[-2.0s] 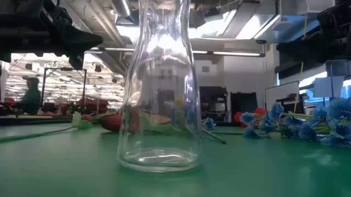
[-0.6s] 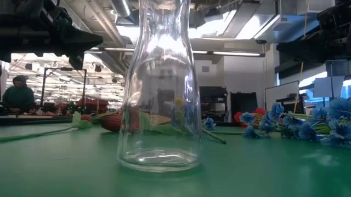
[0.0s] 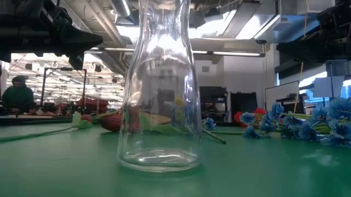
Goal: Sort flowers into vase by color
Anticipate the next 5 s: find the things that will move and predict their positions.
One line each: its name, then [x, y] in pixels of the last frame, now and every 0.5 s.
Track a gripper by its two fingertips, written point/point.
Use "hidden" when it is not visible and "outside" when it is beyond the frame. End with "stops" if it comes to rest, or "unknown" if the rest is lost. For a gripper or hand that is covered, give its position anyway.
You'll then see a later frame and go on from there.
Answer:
robot's left gripper: [102, 39]/[102, 39] [102, 39]/[102, 39] [102, 39]/[102, 39] [102, 39]/[102, 39] [102, 36]/[102, 36] [106, 35]/[106, 35] [118, 38]/[118, 38] [108, 77]/[110, 76] [94, 96]/[100, 96] [83, 116]/[87, 118] [85, 117]/[90, 118]

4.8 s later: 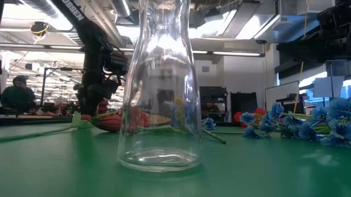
red flower sprig with thin stem: [100, 117] [100, 117] [100, 117] [122, 99] [155, 40] [165, 19] [167, 24] [168, 31] [170, 37] [172, 40] [175, 43]
robot's left gripper: [85, 115]/[89, 118] [86, 121]/[91, 122] [85, 125]/[88, 126] [105, 107]/[105, 107] [161, 31]/[161, 30] [179, 28]/[179, 28] [172, 51]/[173, 50] [178, 47]/[179, 47] [178, 48]/[178, 48] [177, 56]/[177, 56] [177, 64]/[177, 64]

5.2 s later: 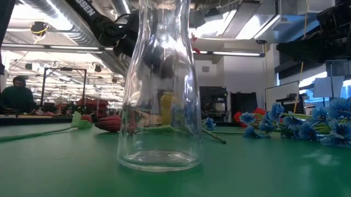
red flower sprig with thin stem: [177, 54] [175, 59] [169, 72] stops
red rosebud with long leafy stem: [65, 126] [65, 126] [65, 126] [65, 126] [65, 126] [65, 126] [65, 126] [65, 127] [65, 127] [83, 104] [105, 76]
robot's left gripper: [174, 74]/[174, 74] [174, 71]/[175, 71] [166, 80]/[167, 80] [164, 83]/[168, 82] [142, 68]/[149, 63] [75, 90]/[84, 85] [64, 106]/[76, 101] [66, 128]/[81, 126] [73, 129]/[83, 128] [86, 123]/[86, 123] [136, 67]/[136, 67]

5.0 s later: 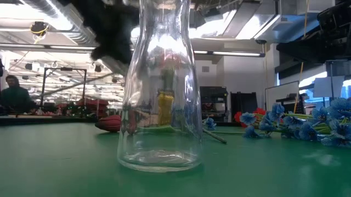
red rosebud with long leafy stem: [105, 76] [155, 33] [162, 29] [155, 31] [151, 31] [156, 39] [156, 54] [155, 64] [155, 68] stops
robot's left gripper: [136, 67]/[136, 67] [163, 37]/[163, 37] [163, 26]/[163, 25] [149, 31]/[149, 31] [150, 21]/[150, 21] [162, 36]/[162, 36] [165, 48]/[166, 48] [167, 58]/[171, 55] [148, 47]/[154, 44] [135, 32]/[139, 24] [134, 9]/outside

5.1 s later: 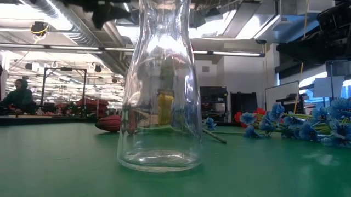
robot's left gripper: [131, 14]/[130, 1] [124, 30]/[122, 16] [121, 32]/[119, 18] [122, 34]/[120, 21] [121, 35]/[120, 23] [122, 33]/[121, 20] [123, 26]/[123, 13] [123, 31]/[122, 18] stops
robot's right gripper: [277, 47]/[276, 47] [277, 45]/[276, 45] [272, 45]/[272, 46] [264, 55]/[264, 56] [259, 55]/[259, 55] [270, 71]/[282, 73] [264, 95]/[278, 95] [257, 115]/[272, 113] [255, 116]/[270, 121] [261, 124]/[277, 127] [265, 132]/[278, 133]

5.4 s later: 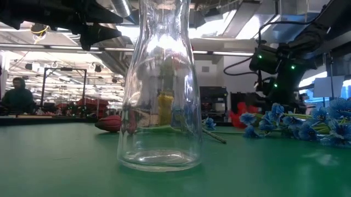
bright red flower bunch: [254, 117] [228, 70] [215, 21] [212, 11] [208, 7] [193, 8] [189, 10] [189, 10] [190, 9] [189, 7] [188, 5]
robot's left gripper: [122, 33]/[123, 21] [122, 33]/[123, 21] [126, 16]/[125, 2] [167, 8]/outside [198, 10]/outside [201, 9]/outside [192, 17]/[195, 4] [188, 9]/outside [191, 12]/[193, 5] [191, 15]/[191, 15] [176, 20]/[176, 20]
robot's right gripper: [261, 127]/[262, 127] [231, 85]/[231, 85] [213, 21]/[213, 21] [208, 17]/[208, 17] [210, 10]/[210, 10] [189, 11]/[189, 12] [187, 16]/[187, 16] [188, 11]/[188, 11] [188, 11]/[188, 12] [187, 15]/[187, 23] [199, 12]/[201, 30]

